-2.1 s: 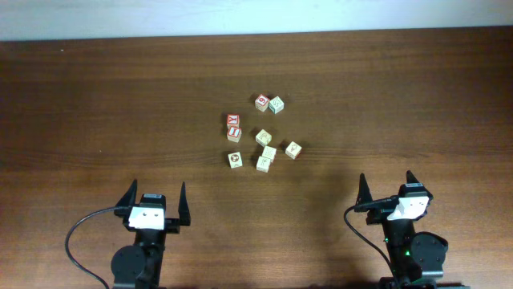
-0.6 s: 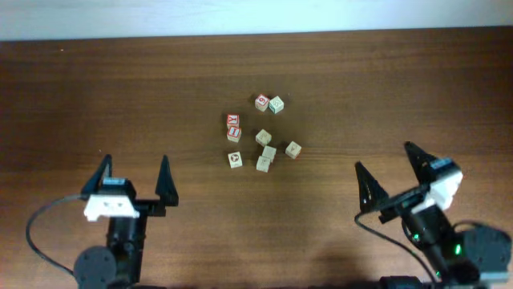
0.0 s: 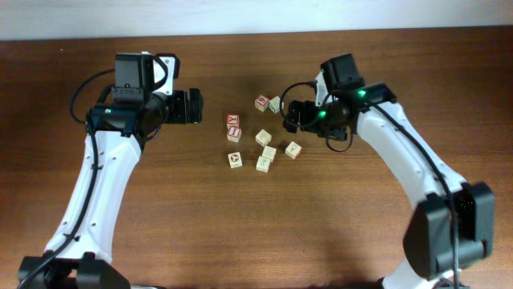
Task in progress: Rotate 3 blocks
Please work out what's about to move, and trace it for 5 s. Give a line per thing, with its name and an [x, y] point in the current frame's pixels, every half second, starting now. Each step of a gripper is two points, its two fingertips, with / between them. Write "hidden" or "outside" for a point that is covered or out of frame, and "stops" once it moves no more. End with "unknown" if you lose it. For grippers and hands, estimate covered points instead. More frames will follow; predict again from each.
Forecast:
wooden block with soccer ball picture: [235, 160] [235, 160] [235, 160] [235, 160] [235, 160] [235, 160] [235, 160] [243, 169] [254, 176] [260, 177] [260, 177]
pale wooden block with faint letter: [263, 164] [263, 164] [263, 164] [263, 164] hidden hidden [272, 176] stops
wooden block with cone picture and red Q: [293, 150] [292, 154] [296, 159] [288, 174] stops
robot's right gripper: [285, 123]/[318, 130] [287, 145]/[302, 150] [290, 156]/[297, 156] [281, 177]/[291, 176] [249, 158]/[270, 160] [263, 171]/[272, 171] [248, 160]/[268, 159] [232, 156]/[241, 155] [250, 167]/[262, 167] [268, 133]/[275, 133] [271, 161]/[275, 160]

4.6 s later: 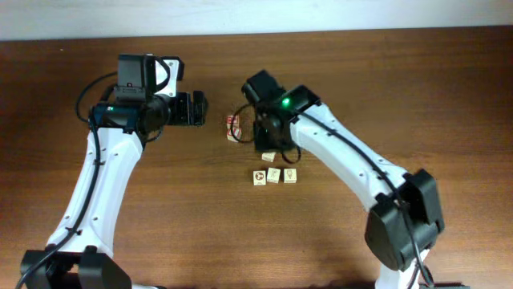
wooden block with cone picture and red Q: [290, 176] [290, 176] [290, 176] [290, 176] [286, 176] [280, 177] hidden [280, 177] [280, 177] hidden hidden
robot's left gripper: [168, 102]/[206, 103] [165, 109]/[200, 104] [165, 113]/[200, 107] [166, 113]/[201, 107] [170, 113]/[199, 108] [166, 112]/[197, 106] stops
robot's right gripper: [270, 142]/[275, 142] [271, 160]/[275, 160] [274, 164]/[275, 164] [292, 163]/[293, 163] [291, 176]/[291, 176] [273, 184]/[273, 184] [269, 191]/[269, 191] [267, 172]/[267, 172] [266, 164]/[266, 164] [286, 151]/[286, 152] [282, 189]/[282, 189]

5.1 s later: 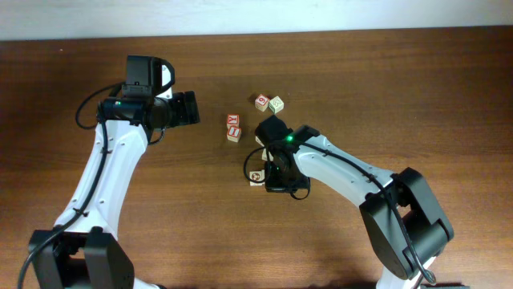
wooden block with soccer ball picture: [256, 178] [256, 178] [256, 178] [256, 178] [256, 178] [256, 178] [251, 178] [244, 178] [248, 181] [245, 180] [242, 179]
pale wooden block with faint letter: [268, 177] [268, 177] [268, 177] [268, 177] [268, 177] [268, 177] [263, 176] [254, 176] [248, 178] [245, 176] [242, 175]
wooden block with cone picture and red Q: hidden hidden hidden [280, 176] [280, 176] [280, 176] [274, 175] [265, 173] [249, 174] [245, 172] [242, 171]
robot's left gripper: [164, 114]/[196, 107] [164, 114]/[196, 107] [164, 114]/[196, 107] [209, 164]/[209, 164] [246, 177]/[246, 177] [250, 179]/[250, 179] [250, 179]/[250, 179] [241, 177]/[241, 177] [242, 179]/[242, 179] [239, 178]/[239, 178] [234, 177]/[234, 177]
robot's right gripper: [281, 188]/[281, 188] [279, 187]/[279, 187] [278, 184]/[280, 184] [293, 160]/[293, 160] [290, 170]/[291, 170] [290, 170]/[290, 170] [286, 171]/[286, 171] [270, 168]/[270, 168] [251, 172]/[251, 172] [244, 167]/[245, 167] [241, 170]/[241, 170]

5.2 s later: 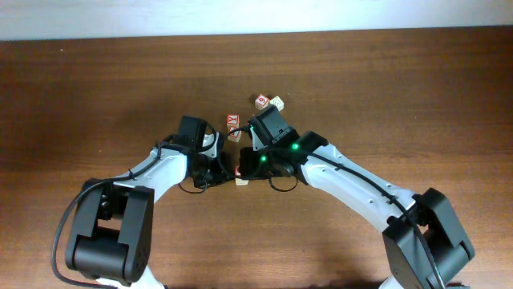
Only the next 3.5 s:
robot's left gripper: [235, 176]/[235, 176] [209, 150]/[209, 150] [188, 112]/[188, 112] [125, 92]/[169, 92] [125, 92]/[169, 92] [124, 92]/[169, 92] [123, 133]/[172, 137] [132, 180]/[177, 184]
robot's right gripper: [241, 171]/[241, 171] [241, 169]/[241, 169] [258, 137]/[259, 136] [345, 156]/[400, 144] [413, 142]/[466, 149] [368, 172]/[410, 174] stops

